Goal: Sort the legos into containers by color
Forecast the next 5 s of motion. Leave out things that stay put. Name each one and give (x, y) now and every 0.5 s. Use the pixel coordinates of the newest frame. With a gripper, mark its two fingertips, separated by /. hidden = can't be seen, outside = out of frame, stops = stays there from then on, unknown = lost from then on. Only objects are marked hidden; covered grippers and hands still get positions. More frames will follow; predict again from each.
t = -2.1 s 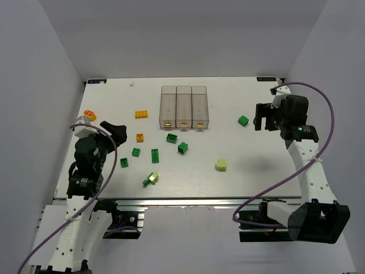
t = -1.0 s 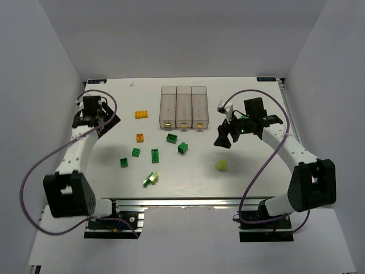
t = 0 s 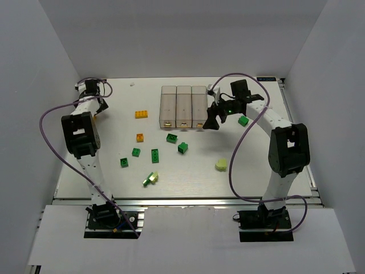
round orange patterned lego: (90, 115) (90, 115) (103, 114) (134, 104) (164, 105) (168, 105) (167, 106) (168, 115) stops
robot's left gripper: (84, 119)/(98, 111) (80, 118)/(90, 110) (89, 120)/(95, 115) (131, 102)/(137, 97) (163, 103)/(170, 100) (165, 103)/(172, 100) (163, 102)/(171, 99) (161, 103)/(172, 99) (146, 111)/(161, 104) (131, 117)/(143, 105) (130, 117)/(138, 103)
robot's right gripper: (203, 127)/(208, 116) (203, 125)/(208, 114) (205, 126)/(211, 114) (211, 121)/(211, 121) (211, 121)/(212, 119) (212, 124)/(216, 119) (212, 126)/(218, 117) (212, 127)/(218, 117) (212, 133)/(218, 121) (211, 131)/(217, 118) (211, 130)/(218, 118)

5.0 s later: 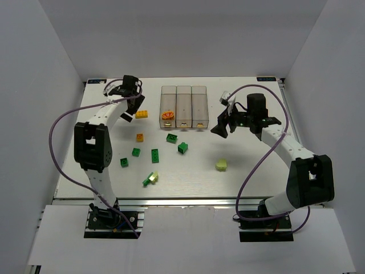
long yellow-orange lego brick: (141, 114) (141, 114) (141, 114) (141, 114) (141, 114) (142, 115) (142, 118) (143, 116) (151, 106) (159, 105) (166, 109)
robot's left gripper: (130, 118)/(139, 104) (132, 119)/(138, 106) (137, 120)/(141, 107) (138, 119)/(141, 109) (138, 120)/(140, 110) (138, 120)/(140, 113) (138, 120)/(140, 114) (137, 123)/(141, 118) (146, 101)/(150, 97) (161, 99)/(166, 97) (160, 107)/(168, 105)
robot's right gripper: (211, 130)/(218, 118) (211, 132)/(218, 121) (211, 132)/(219, 121) (212, 133)/(219, 122) (212, 133)/(219, 121) (213, 130)/(220, 118) (213, 130)/(220, 117) (214, 126)/(221, 113) (214, 126)/(221, 113) (214, 124)/(221, 111) (214, 123)/(221, 110)

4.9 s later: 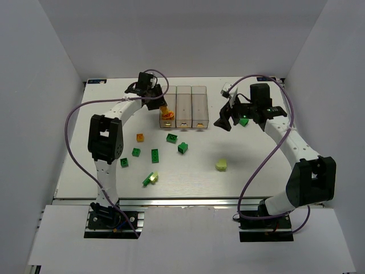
long yellow-orange lego brick: (164, 108) (172, 108) stops
small square orange lego brick: (140, 138) (140, 138) (140, 138) (140, 138) (140, 138) (140, 137) (142, 135) hidden hidden hidden (165, 116)
robot's left gripper: (159, 107)/(166, 105) (157, 105)/(167, 103) (135, 118)/(150, 114) (130, 135)/(146, 132) (133, 138)/(146, 136) (135, 139)/(145, 138) (139, 137)/(146, 136) (153, 113)/(159, 112) (162, 109)/(167, 107) (162, 112)/(168, 110) (161, 112)/(170, 110)
robot's right gripper: (214, 123)/(221, 111) (214, 119)/(221, 106) (210, 127)/(216, 113) (211, 136)/(218, 124) (211, 132)/(216, 123) (210, 130)/(216, 122) (210, 130)/(216, 122) (210, 130)/(216, 122) (210, 129)/(216, 120) stops

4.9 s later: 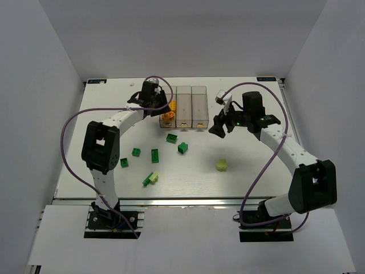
small green lego brick: hidden hidden hidden hidden hidden (242, 122) (242, 122) (242, 122) (241, 121) (235, 118) (207, 123)
small green lego brick: hidden hidden hidden hidden hidden (245, 120) hidden hidden (245, 120) (238, 119) (211, 124)
robot's left gripper: (161, 112)/(170, 110) (148, 111)/(164, 106) (131, 132)/(147, 123) (139, 137)/(154, 134) (145, 136)/(159, 132) (146, 136)/(160, 132) (146, 135)/(160, 131) (146, 136)/(160, 131) (147, 134)/(160, 129) (163, 122)/(173, 118) (174, 119)/(182, 114)
robot's right gripper: (209, 130)/(216, 119) (208, 139)/(213, 124) (203, 143)/(207, 127) (211, 135)/(219, 122) (233, 122)/(245, 115) (245, 123)/(254, 116) (242, 128)/(250, 121) (243, 126)/(248, 121) (243, 125)/(247, 122) (236, 123)/(239, 118) (206, 130)/(207, 124)

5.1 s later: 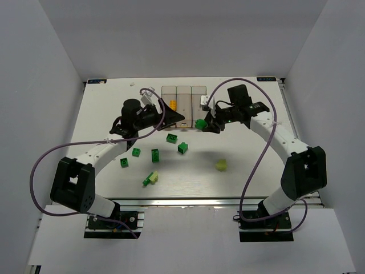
small green lego brick: (199, 124) (189, 126) (187, 127) (186, 127) (185, 126) (178, 118) (179, 111) (181, 110) (185, 117) stops
small green lego brick: (203, 125) (193, 126) (191, 127) (191, 128) (191, 129) (197, 131) (202, 130) (206, 129) (206, 127) (202, 122) (195, 118)
robot's left gripper: (176, 122)/(184, 117) (180, 126)/(187, 122) (183, 126)/(190, 123) (185, 127)/(189, 125) (184, 128)/(188, 126) (176, 118)/(180, 116) (176, 102)/(180, 100) (178, 109)/(184, 108) (177, 110)/(187, 108) (173, 98)/(174, 98) (147, 135)/(157, 130)
robot's right gripper: (202, 130)/(203, 123) (192, 131)/(192, 124) (189, 132)/(190, 125) (188, 133)/(189, 125) (189, 133)/(190, 126) (197, 136)/(198, 129) (204, 133)/(206, 127) (205, 132)/(208, 125) (205, 131)/(208, 125) (200, 123)/(203, 118) (190, 107)/(194, 104)

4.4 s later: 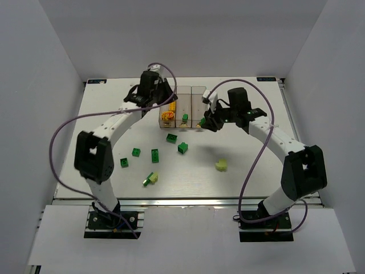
small green lego brick: (203, 122) (196, 119) (188, 115) (184, 118) (183, 120) stops
robot's left gripper: (175, 98)/(177, 97) (148, 133)/(158, 129) (143, 143)/(153, 137) (142, 146)/(152, 139) (143, 147)/(150, 143) (143, 153)/(152, 149) stops
robot's right gripper: (202, 126)/(205, 120) (191, 108)/(195, 105) (184, 116)/(188, 113) (183, 114)/(189, 110) (182, 119)/(188, 110) (185, 140)/(185, 127) (190, 154)/(186, 140) (190, 151)/(181, 137) (190, 153)/(182, 142) (188, 152)/(181, 144) (187, 151)/(183, 146)

